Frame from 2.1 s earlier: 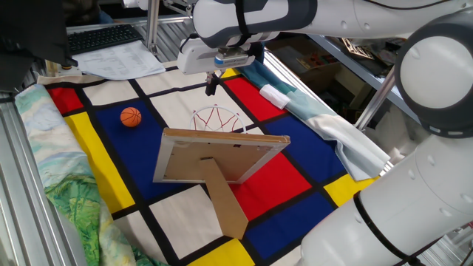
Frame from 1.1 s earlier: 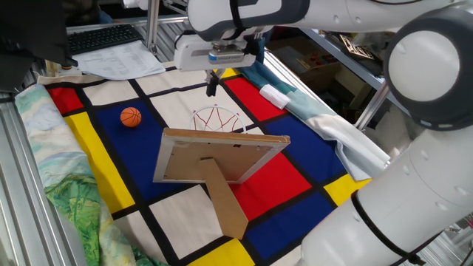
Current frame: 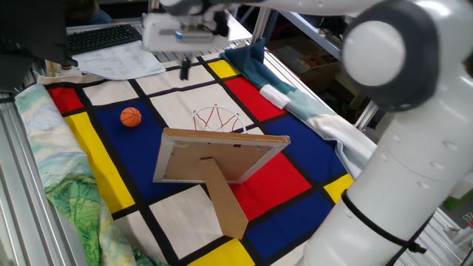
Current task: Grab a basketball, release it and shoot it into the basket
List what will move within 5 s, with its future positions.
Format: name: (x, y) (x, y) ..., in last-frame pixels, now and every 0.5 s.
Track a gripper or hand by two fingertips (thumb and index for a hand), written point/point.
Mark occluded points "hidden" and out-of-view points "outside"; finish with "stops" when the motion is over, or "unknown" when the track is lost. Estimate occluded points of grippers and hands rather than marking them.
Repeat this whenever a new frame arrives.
gripper: (182, 79)/(182, 79) (168, 66)/(168, 66) (165, 64)/(165, 64) (164, 64)/(164, 64) (163, 65)/(163, 65) (161, 67)/(161, 67) (161, 67)/(161, 67) (161, 67)/(161, 67) (168, 76)/(136, 73) (160, 89)/(129, 86) (153, 97)/(123, 94)

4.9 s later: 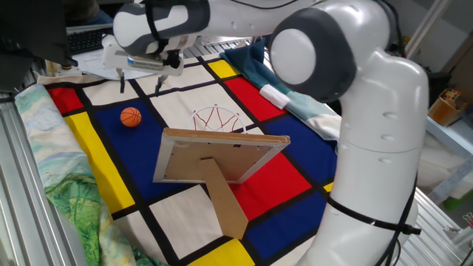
gripper: (154, 96)/(124, 93) (151, 98)/(122, 96) (150, 100)/(121, 98) (150, 103)/(121, 101) (150, 103)/(121, 101) (149, 104)/(120, 101) (144, 109)/(115, 106) (143, 114)/(115, 112) (141, 118)/(113, 116) stops

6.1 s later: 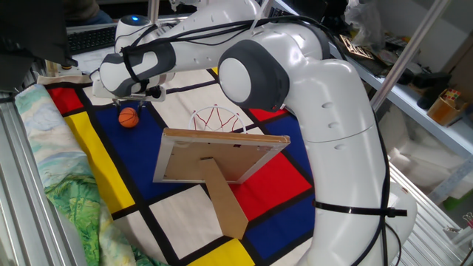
small orange basketball: (129, 117) (130, 116) (136, 111) (144, 106) (149, 103) (154, 101) (157, 99) (156, 99) (157, 98) (162, 94) (178, 85)
gripper: (140, 118)/(115, 118) (137, 118)/(121, 118) (144, 109)/(129, 109) (156, 104)/(140, 104) (161, 102)/(145, 103) (165, 100)/(148, 99) (165, 100)/(148, 99) (165, 100)/(148, 99) (164, 99)/(148, 99) (168, 95)/(152, 95) (184, 84)/(167, 83)

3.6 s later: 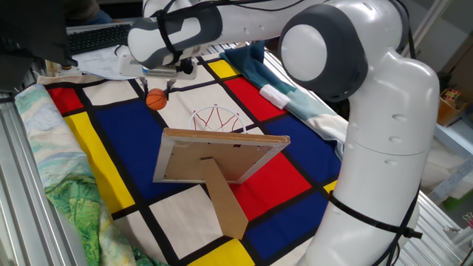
small orange basketball: (156, 99) (157, 97) (165, 92) (182, 83) (196, 76) (199, 77) (199, 76) (204, 76) (218, 81) (229, 92) (225, 104)
gripper: (164, 100)/(148, 99) (165, 99)/(148, 99) (170, 94)/(153, 93) (187, 82)/(169, 81) (206, 78)/(188, 77) (207, 79)/(189, 77) (207, 78)/(189, 77) (210, 76)/(192, 75) (225, 81)/(206, 80) (237, 91)/(218, 90) (234, 104)/(216, 103)

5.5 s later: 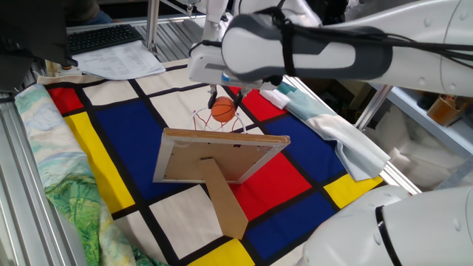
small orange basketball: (223, 109) (212, 119) (198, 109) (181, 38) (162, 12) hidden hidden hidden hidden hidden hidden
human hand: outside outside outside outside (106, 7)/(116, 12) (93, 20)/(97, 24) outside outside outside outside outside
gripper: (231, 110)/(213, 109) (231, 111)/(213, 109) (231, 111)/(213, 109) (236, 105)/(203, 102) (236, 102)/(202, 100) stops

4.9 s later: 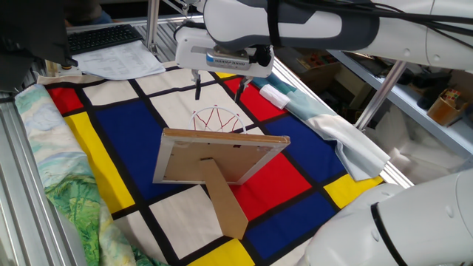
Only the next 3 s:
human hand: outside outside outside (112, 21)/(111, 30) (120, 23)/(118, 31) (114, 22)/(112, 30) (89, 19)/(88, 24)

